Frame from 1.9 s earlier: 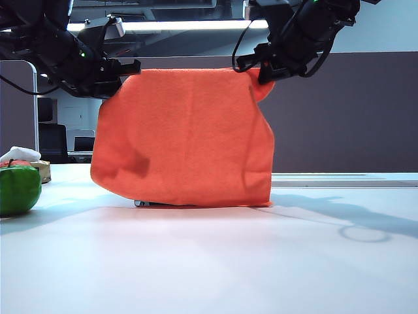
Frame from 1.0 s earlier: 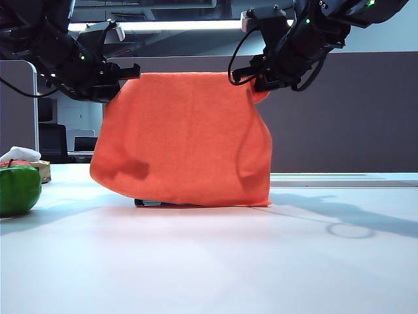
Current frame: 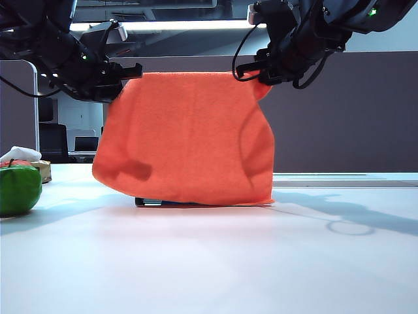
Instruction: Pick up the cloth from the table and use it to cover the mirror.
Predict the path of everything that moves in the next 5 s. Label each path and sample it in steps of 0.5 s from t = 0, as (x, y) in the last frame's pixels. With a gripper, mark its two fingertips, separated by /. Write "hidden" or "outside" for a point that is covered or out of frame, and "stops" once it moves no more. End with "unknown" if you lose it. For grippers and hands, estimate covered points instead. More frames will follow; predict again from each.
orange cloth: (185, 137) (193, 133) (194, 132) (196, 131) (199, 128) (200, 129) (201, 130) (201, 130) (203, 130) stops
robot's left gripper: (123, 104)/(125, 104) (123, 105)/(125, 105) (120, 101)/(122, 101) (111, 102)/(119, 102) (107, 108)/(122, 108) (99, 109)/(114, 109) (95, 108)/(115, 109) (94, 97)/(113, 96) (93, 82)/(112, 82) (91, 71)/(110, 70) (68, 1)/(70, 0)
robot's right gripper: (265, 79)/(265, 79) (263, 103)/(263, 102) (261, 115)/(273, 112) (265, 125)/(280, 121) (270, 132)/(287, 127) (269, 121)/(287, 116) (268, 103)/(290, 97) (260, 99)/(296, 90) (260, 83)/(297, 73) (265, 44)/(305, 36) outside

